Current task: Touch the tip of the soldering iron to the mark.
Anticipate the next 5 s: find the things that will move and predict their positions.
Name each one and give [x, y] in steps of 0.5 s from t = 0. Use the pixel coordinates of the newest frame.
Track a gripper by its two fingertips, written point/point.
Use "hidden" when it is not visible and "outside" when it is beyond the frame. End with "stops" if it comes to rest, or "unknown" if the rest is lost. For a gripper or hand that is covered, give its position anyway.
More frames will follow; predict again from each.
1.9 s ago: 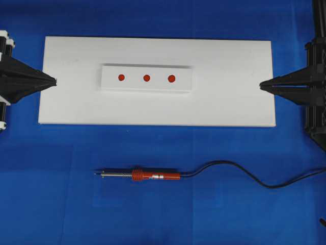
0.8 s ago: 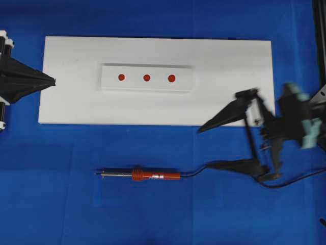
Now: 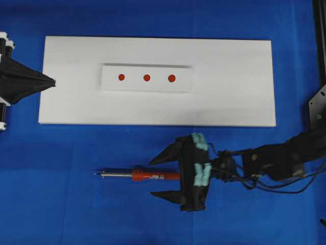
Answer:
red-handled soldering iron: [139, 175] [139, 173] [139, 171] [142, 151] [145, 126] [149, 100] [157, 87] [165, 74] [172, 63] stops
robot's right gripper: [154, 196]/[155, 163] [149, 190]/[153, 164] [150, 174]/[151, 170] [155, 180]/[155, 175] [160, 176]/[160, 171] [163, 106]/[164, 101] [169, 60]/[170, 56] [179, 65]/[180, 61] [185, 67]/[185, 63] stops

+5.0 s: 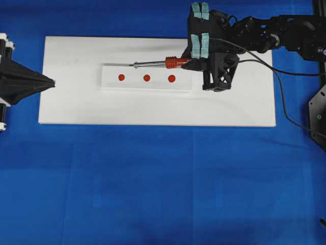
red-handled soldering iron: [171, 63] [162, 71] [161, 73] [161, 73] [161, 74] [160, 73] [158, 61] [168, 54] [184, 54] [197, 55] [196, 57]
robot's right gripper: [185, 66]/[185, 62] [174, 75]/[175, 71] [173, 77]/[174, 73] [173, 77]/[174, 73] [173, 78]/[173, 74] [173, 78]/[173, 74] [171, 62]/[172, 58] [175, 58]/[175, 53] [210, 58]/[210, 53] [212, 60]/[212, 55] [212, 60]/[212, 55]

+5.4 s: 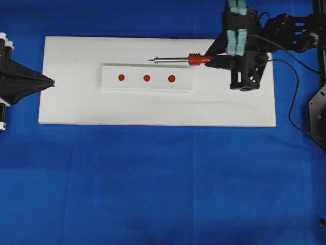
red-handled soldering iron: [195, 60] [190, 68] [186, 74] [186, 75] [186, 76] [187, 75] [184, 72] [183, 54] [188, 47] [211, 46] [228, 46]
robot's right gripper: [209, 64]/[210, 59] [203, 78]/[203, 74] [199, 79]/[199, 75] [199, 80]/[199, 76] [199, 80]/[200, 76] [200, 80]/[200, 76] [199, 80]/[200, 76] [198, 53]/[198, 48] [199, 51]/[199, 46] [234, 54]/[234, 50] [242, 52]/[243, 48]

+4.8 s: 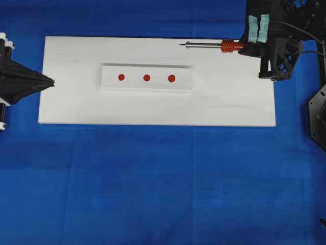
red-handled soldering iron: [228, 46] [228, 46] [219, 61] [213, 73] [212, 75] [212, 76] [212, 76] [213, 70] [213, 54] [217, 87] [222, 120]
robot's right gripper: [242, 52]/[243, 48] [242, 52]/[243, 48] [232, 68]/[232, 64] [226, 79]/[227, 75] [226, 81]/[227, 77] [226, 82]/[226, 78] [226, 82]/[226, 78] [226, 81]/[226, 77] [227, 60]/[227, 55] [229, 60]/[229, 55] [241, 112]/[241, 107]

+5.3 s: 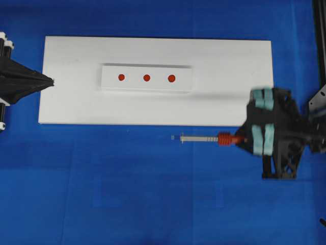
red-handled soldering iron: [225, 139] [199, 150] [149, 151] [144, 163] [142, 170] [141, 172] stops
robot's right gripper: [241, 141]/[241, 136] [218, 153]/[219, 148] [166, 155]/[167, 150] [157, 160]/[158, 155] [154, 177]/[154, 172] [154, 175]/[154, 171] [152, 187]/[154, 162] [152, 187]/[155, 154] [156, 182]/[159, 145] [155, 103]/[164, 69] [183, 90]/[193, 54]

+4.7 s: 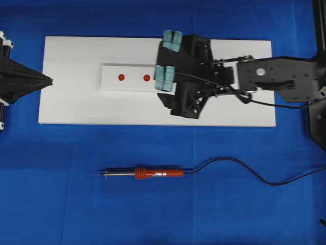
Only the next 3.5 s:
robot's right gripper: [158, 96]/[168, 62] [213, 88]/[222, 51] [268, 94]/[273, 58] [270, 103]/[274, 69] [269, 107]/[271, 73] stops

